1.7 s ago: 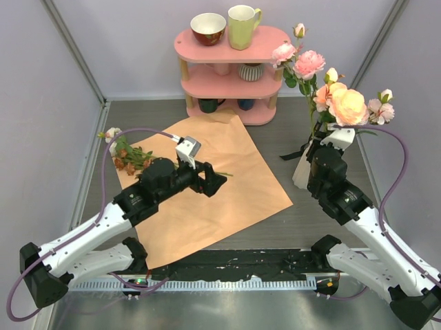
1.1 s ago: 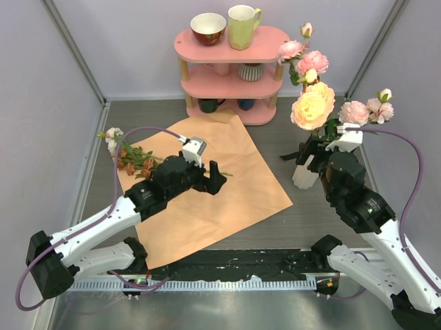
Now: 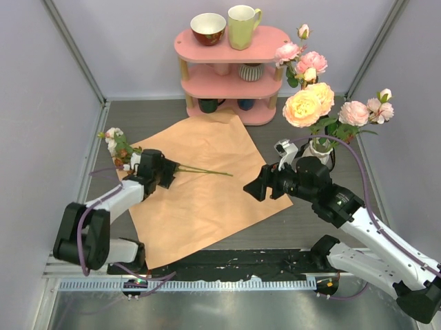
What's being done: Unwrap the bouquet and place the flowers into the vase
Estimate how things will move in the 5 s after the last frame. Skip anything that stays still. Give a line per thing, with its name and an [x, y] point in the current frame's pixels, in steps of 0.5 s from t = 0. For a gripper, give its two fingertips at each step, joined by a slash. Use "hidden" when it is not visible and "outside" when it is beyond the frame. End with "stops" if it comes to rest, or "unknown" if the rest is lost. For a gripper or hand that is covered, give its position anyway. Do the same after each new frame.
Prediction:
cream white rose stem: [141, 153] [141, 151] [141, 150] [141, 149] [141, 149] [141, 148] [145, 141] [165, 128] [177, 137] [177, 149] [177, 149]
robot's left gripper: [173, 176]/[178, 163] [181, 162]/[183, 156] [181, 169]/[183, 162] [181, 166]/[183, 160] [181, 161]/[183, 155] [182, 161]/[183, 158] [180, 156]/[180, 156] [175, 140]/[176, 139] [175, 165]/[176, 164] [176, 181]/[186, 171] [177, 180]/[182, 176]

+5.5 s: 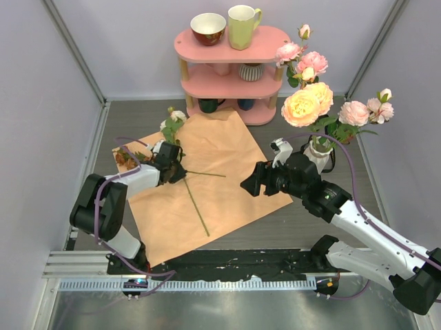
peach rose stem: [309, 113] [309, 113] [309, 113] [309, 112] [309, 113] [309, 115] [317, 119] [329, 125] [327, 121] [330, 123] [318, 121]
cream white rose stem: [178, 147] [167, 140] [176, 121] [192, 108] [206, 110] [199, 108] [228, 104] [325, 110] [376, 119] [408, 123] [415, 111]
robot's left gripper: [183, 175]/[184, 175] [174, 164]/[175, 164] [173, 159]/[173, 158] [191, 161]/[191, 161] [196, 167]/[196, 167] [196, 167]/[199, 168] [192, 166]/[201, 170] [188, 167]/[199, 168] stops
robot's right gripper: [242, 184]/[257, 180] [242, 184]/[257, 180] [235, 185]/[249, 182] [204, 166]/[218, 163] [196, 153]/[205, 153] [190, 158]/[191, 157] [202, 159]/[204, 158] [255, 151]/[256, 149] [294, 139]/[296, 138] [350, 138]/[353, 138] [385, 116]/[388, 117]

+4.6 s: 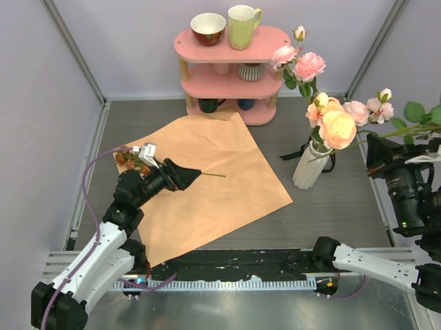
peach rose stem: [330, 126] [313, 119] [310, 118] [312, 118] [311, 118] [310, 120] [310, 121] [309, 119] [307, 116] stops
cream white rose stem: [424, 124] [411, 105] [412, 101] [417, 102] [386, 115] [361, 125] [353, 122] [347, 117] [342, 124] [338, 128] [338, 130]
robot's right gripper: [368, 133]/[370, 133] [373, 111]/[376, 111] [364, 111]/[367, 111] [373, 110]/[376, 111] [337, 129]/[340, 129] [331, 139]/[334, 139] [329, 137]/[336, 138] [320, 135]/[345, 139] [312, 145]/[343, 149] [302, 157]/[331, 163] [298, 172]/[324, 178]

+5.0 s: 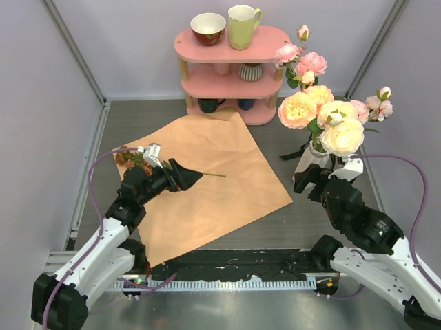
brown rose stem: [150, 164] [150, 164] [151, 164] [151, 166] [148, 165] [148, 155] [163, 138] [209, 136] [218, 139] [211, 137] [204, 136]
robot's left gripper: [188, 173]/[201, 172] [167, 179]/[182, 166] [160, 181]/[170, 163] [168, 181]/[175, 168] [169, 177]/[171, 172] [161, 165]/[162, 164] [178, 160]/[179, 160] [210, 173]/[210, 173] [215, 179]/[215, 179] [217, 181]/[217, 182] [212, 178]/[219, 185]
robot's right gripper: [296, 174]/[322, 179] [248, 202]/[266, 196] [231, 209]/[248, 199] [233, 206]/[250, 196] [233, 206]/[250, 197] [232, 206]/[250, 197] [221, 202]/[239, 192] [213, 192]/[225, 185] [216, 169]/[227, 166] [213, 173]/[217, 172] [207, 170]/[208, 170]

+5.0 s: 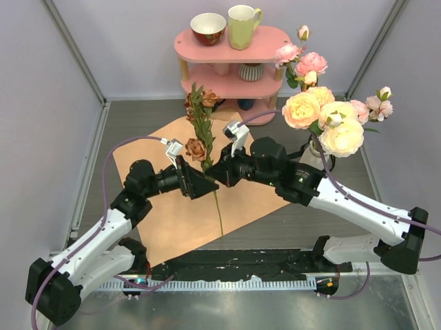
cream white rose stem: [338, 131] [353, 132] [358, 133] [356, 137] [354, 138] stops
brown rose stem: [203, 135] [213, 141] [247, 119] [338, 75] [384, 32] [358, 19] [350, 27] [365, 32] [381, 37] [402, 42] [415, 42]
robot's right gripper: [208, 171]/[208, 170] [226, 176]/[226, 175] [218, 183]/[218, 182] [294, 121]/[294, 120] [359, 47]/[360, 47] [370, 3]/[372, 3] outside [401, 38]/[403, 38] [371, 59]/[373, 59] [400, 44]/[401, 44] [412, 36]/[414, 36]

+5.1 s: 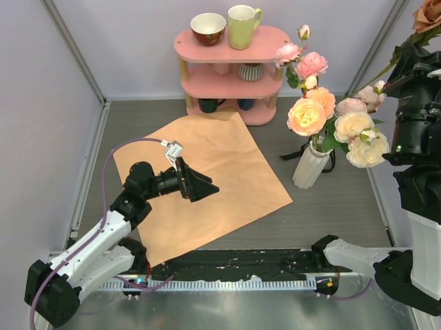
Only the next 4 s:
peach rose stem: [311, 119] [311, 119] [308, 115] [305, 112] [303, 109] stops
cream white rose stem: [353, 138] [333, 138] [325, 138] [318, 138] [312, 137] [314, 136] [316, 135] [318, 134] [320, 134]
brown rose stem: [418, 41] [381, 51] [372, 67] [363, 82] [357, 97] [363, 107] [368, 117] [372, 126] [376, 135]
robot's right gripper: [408, 41]/[409, 42] [360, 81]/[361, 82] [351, 99]/[352, 99] [338, 111]/[339, 111] [337, 119]/[339, 119] [332, 123]/[343, 124] [337, 128]/[338, 128] [327, 136]/[354, 141] [316, 163]/[344, 171]

